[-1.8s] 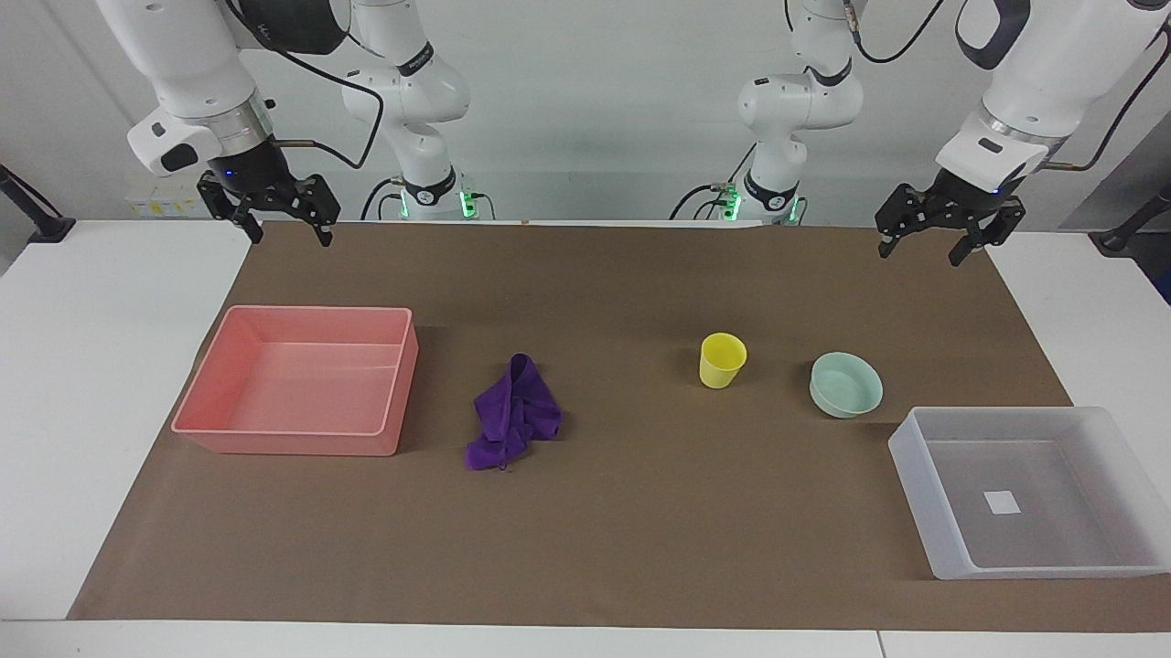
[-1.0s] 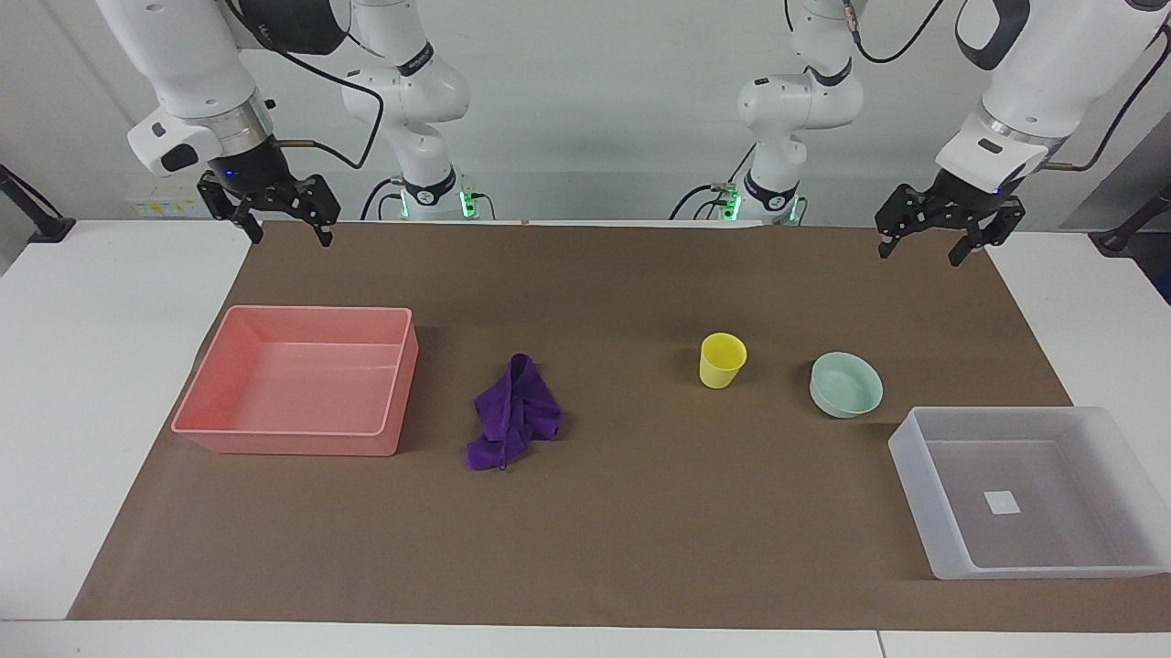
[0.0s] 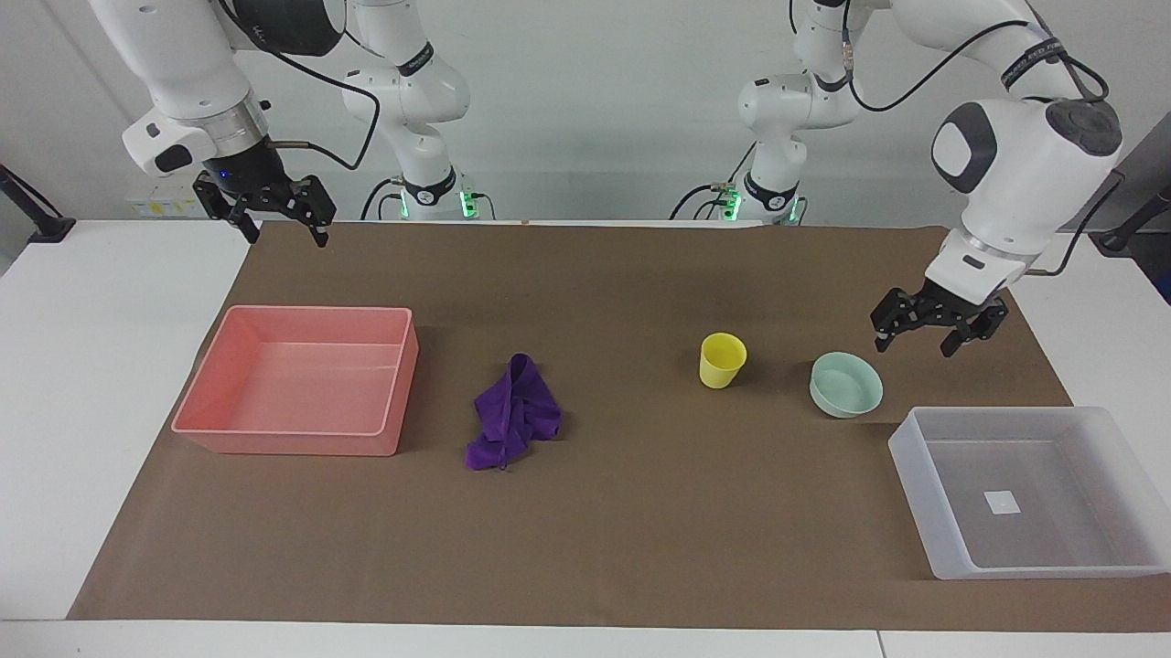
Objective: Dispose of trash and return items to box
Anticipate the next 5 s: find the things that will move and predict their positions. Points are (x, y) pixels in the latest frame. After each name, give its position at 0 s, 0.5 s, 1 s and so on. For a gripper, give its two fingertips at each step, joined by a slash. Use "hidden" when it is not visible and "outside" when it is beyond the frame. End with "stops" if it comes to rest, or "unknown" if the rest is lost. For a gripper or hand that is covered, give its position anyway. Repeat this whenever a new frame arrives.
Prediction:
purple cloth: (514, 413) (514, 413) (514, 413) (514, 413) (514, 413) (514, 417) (514, 420) (516, 420) (510, 409) (467, 366) (369, 358)
pale green bowl: (845, 384) (845, 384) (845, 384) (849, 388) (860, 389) (913, 390) (982, 433) (1027, 486) (1034, 499) (1014, 495) (1014, 499)
robot's left gripper: (884, 347)/(945, 351) (872, 397)/(925, 398) (859, 399)/(903, 399) (868, 403)/(886, 403) (887, 394)/(889, 394) (944, 394)/(946, 394) (1017, 434)/(1019, 434) (1058, 486)/(1060, 486) (1063, 497)/(1065, 496) (1042, 494)/(1044, 494) (1036, 495)/(1066, 489)
robot's right gripper: (256, 238)/(321, 242) (280, 263)/(345, 265) (360, 314)/(420, 315) (414, 372)/(471, 374) (464, 405)/(518, 403) (492, 421)/(544, 418) (492, 423)/(541, 420) (512, 424)/(522, 424) (505, 409)/(508, 409) (460, 367)/(464, 367) (360, 360)/(364, 360)

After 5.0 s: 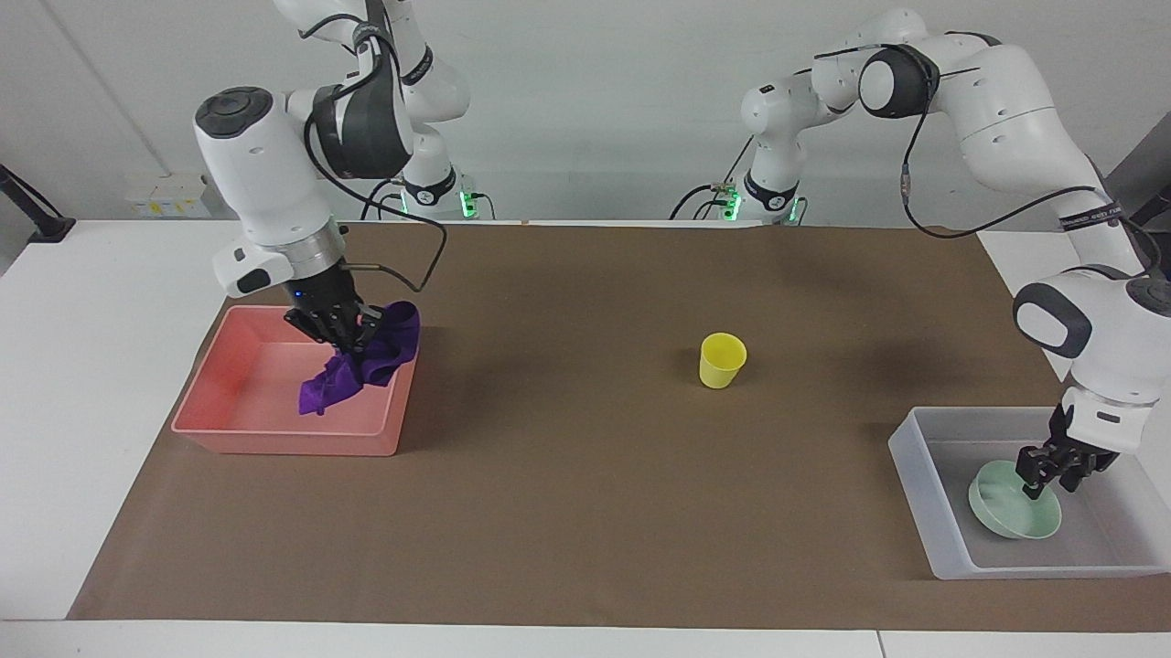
purple cloth: (366, 358) (285, 371) (310, 383) (320, 386) stops
yellow cup: (723, 360) (723, 360) (723, 360) (723, 360) (723, 360) (723, 360) (723, 360) (760, 374) (843, 398) (989, 438) (1057, 472)
robot's left gripper: (1035, 495)/(1067, 488) (1026, 456)/(1086, 448) (882, 400)/(944, 403) (785, 392)/(841, 400) (753, 374)/(805, 382) (725, 361)/(775, 370) (728, 367)/(750, 370) (757, 376)/(759, 376) (869, 401)/(871, 401) (1013, 435)/(1015, 435) (1086, 471)/(1088, 470)
robot's right gripper: (356, 360)/(360, 360) (275, 371)/(279, 372) (298, 387)/(301, 388) (310, 393)/(314, 393) (292, 391)/(333, 395) (279, 361)/(335, 363) (265, 306)/(326, 308) (249, 260)/(312, 264) (261, 254)/(325, 257) (255, 239)/(319, 242) (262, 240)/(327, 244)

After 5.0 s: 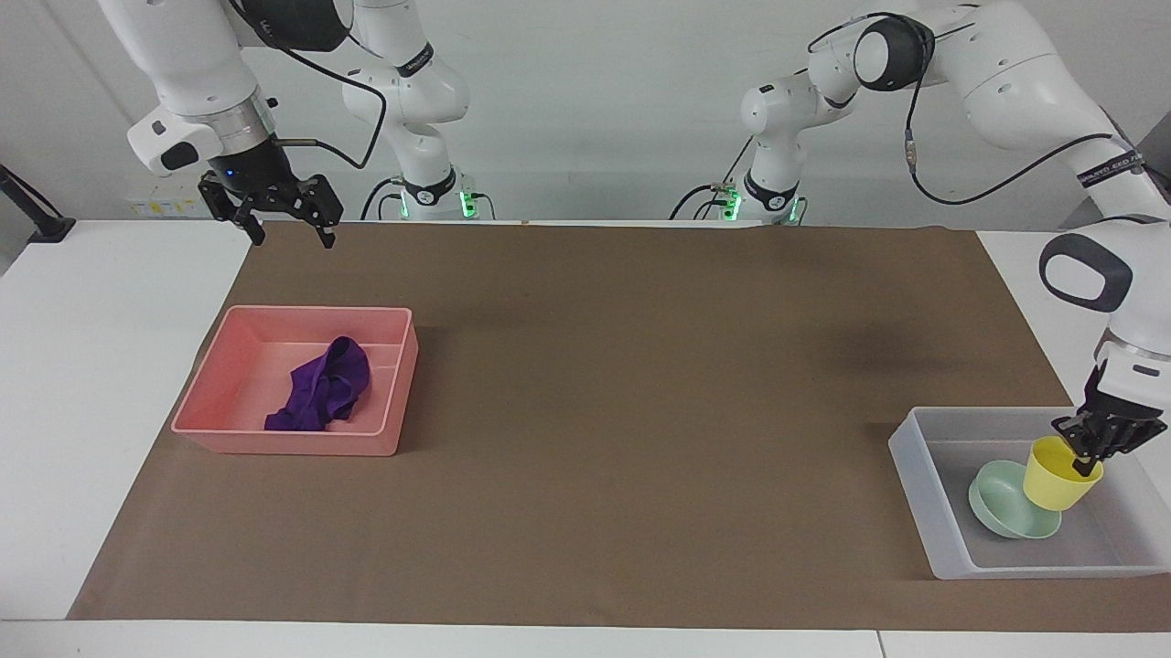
yellow cup: (1059, 473) (1033, 479) (1021, 485) stops
robot's left gripper: (1085, 472)/(1087, 471) (1060, 479)/(1062, 479) (1037, 478)/(1066, 477) (1030, 472)/(1086, 472) (941, 413)/(1008, 419) (858, 363)/(921, 368) (862, 322)/(931, 328) (869, 274)/(935, 278) (883, 273)/(949, 276) stops

